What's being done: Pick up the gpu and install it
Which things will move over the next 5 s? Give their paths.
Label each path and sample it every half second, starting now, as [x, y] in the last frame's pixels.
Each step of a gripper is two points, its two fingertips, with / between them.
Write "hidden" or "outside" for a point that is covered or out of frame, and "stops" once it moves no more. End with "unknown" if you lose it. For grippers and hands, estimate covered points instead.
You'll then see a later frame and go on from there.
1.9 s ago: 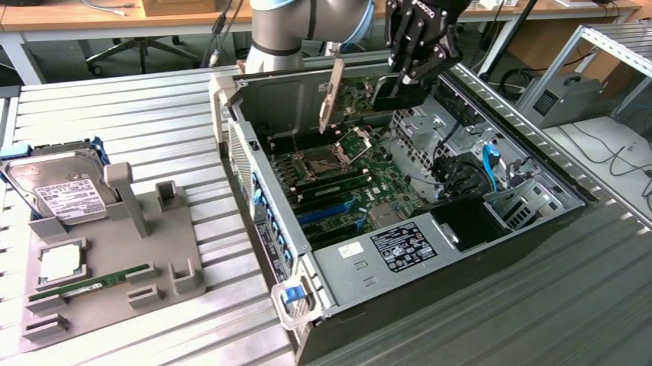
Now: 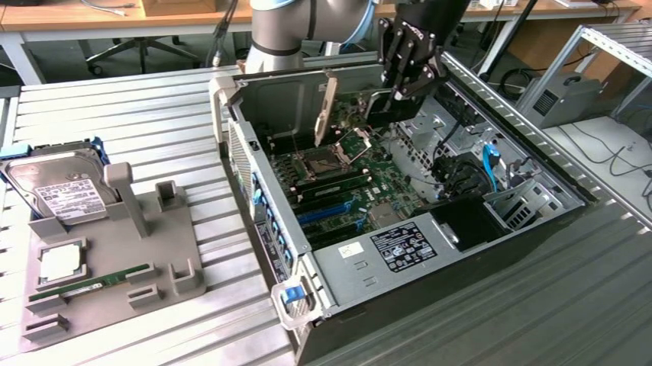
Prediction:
graphics card with metal bracket: [367, 109] [366, 112] [365, 115] [364, 118] [363, 122] [361, 124] [358, 125] [356, 126] [353, 128] [355, 131] [357, 135]
gripper: [386, 96]/[392, 104] [384, 100]/[390, 109] [383, 103]/[388, 112] [381, 107]/[386, 115] [379, 110]/[385, 118] [378, 111]/[384, 119] [376, 111]/[381, 119] [370, 113]/[375, 121] [368, 113]/[373, 122] [371, 117]/[376, 125] [373, 121]/[379, 129]

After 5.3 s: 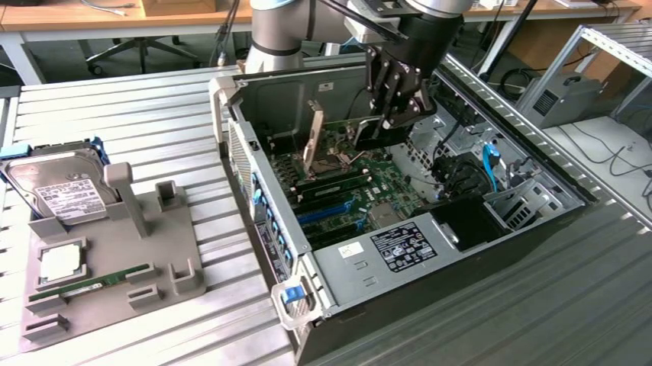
graphics card with metal bracket: [359, 137] [360, 138] [361, 139] [359, 142] [358, 145] [357, 147] [357, 148] [357, 149] [355, 152] [353, 155] [351, 159]
gripper: [375, 123]/[381, 132] [377, 125]/[382, 134] [377, 125]/[382, 134] [376, 127]/[381, 135] [375, 130]/[380, 139] [374, 133]/[379, 142] [373, 133]/[379, 142] [373, 135]/[378, 144] [372, 137]/[377, 146] [370, 142]/[375, 150] [368, 146]/[374, 154]

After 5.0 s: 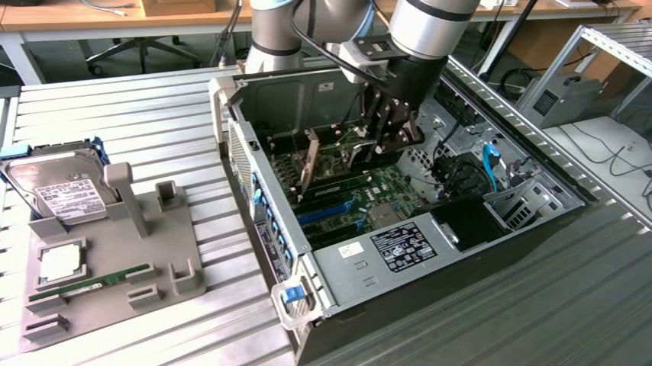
graphics card with metal bracket: [351, 159] [351, 161] [350, 163] [349, 165] [348, 167] [347, 169] stops
gripper: [368, 146]/[374, 154] [366, 150]/[371, 158] [365, 153]/[370, 161] [363, 156]/[368, 165] [363, 156]/[368, 165] [362, 158]/[367, 166] stops

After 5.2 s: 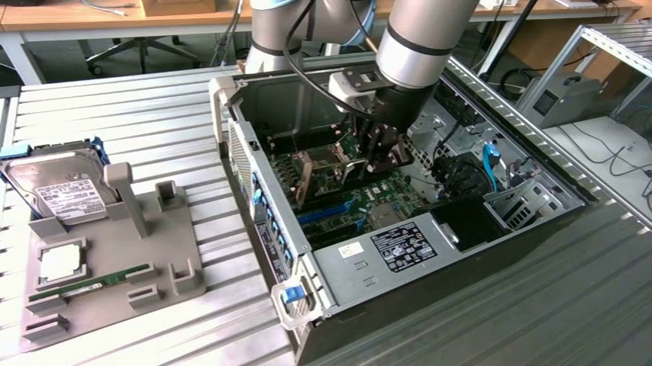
graphics card with metal bracket: [347, 174] [346, 174] [345, 175] [344, 176] [343, 177] [343, 178] [343, 179] [341, 180] [339, 181] stops
gripper: [361, 163]/[366, 171] [361, 163]/[366, 171] [359, 163]/[364, 172] [358, 164]/[362, 172] [358, 164]/[363, 172] [358, 165]/[363, 174] [358, 167]/[363, 176] [356, 168]/[361, 177] [352, 169]/[357, 178] stops

